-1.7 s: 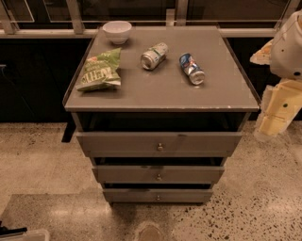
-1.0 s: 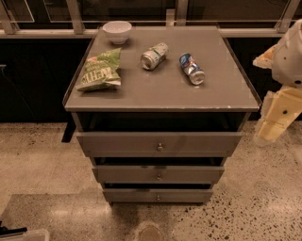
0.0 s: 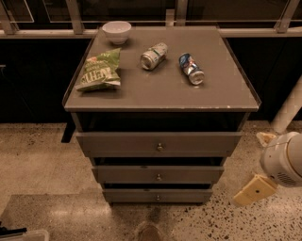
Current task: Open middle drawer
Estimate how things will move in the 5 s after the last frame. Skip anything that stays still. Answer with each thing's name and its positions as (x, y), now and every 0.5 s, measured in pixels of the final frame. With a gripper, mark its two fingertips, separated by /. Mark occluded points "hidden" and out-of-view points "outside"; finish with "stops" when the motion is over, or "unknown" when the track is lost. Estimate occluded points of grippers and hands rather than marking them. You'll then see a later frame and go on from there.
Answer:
robot gripper: (234, 203)/(257, 135) (232, 208)/(260, 143) (225, 213)/(257, 158) (216, 219)/(249, 177) (219, 212)/(237, 190) (225, 202)/(227, 197) (224, 204)/(226, 200) (221, 204)/(222, 201) (216, 198)/(218, 195) (212, 194)/(214, 191) (208, 193)/(211, 191)

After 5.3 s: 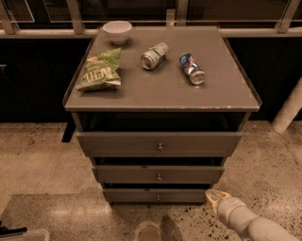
robot gripper: (206, 192)/(208, 190) (203, 186)/(206, 184) (202, 184)/(205, 182) (201, 180)/(204, 178) (201, 171)/(203, 169) (199, 170)/(202, 168) (199, 166)/(201, 164) (199, 162)/(202, 160) (199, 159)/(202, 157) (198, 161)/(202, 159) (198, 163)/(201, 161)

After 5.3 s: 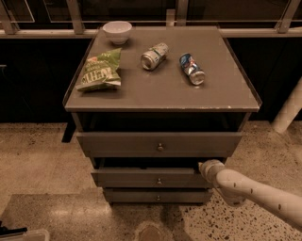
gray drawer with metal knob: (158, 172) (158, 174) (158, 177) (157, 180) (157, 184) (157, 187) (158, 190) (158, 193) stops
robot gripper: (198, 164)/(201, 162) (198, 165)/(201, 163) (198, 167)/(201, 166) (198, 169)/(201, 168) (197, 175)/(200, 173) (197, 185)/(200, 183) (198, 194)/(201, 191) (201, 199)/(203, 197) (205, 196)/(208, 194) (207, 193)/(210, 191) (203, 195)/(215, 189)

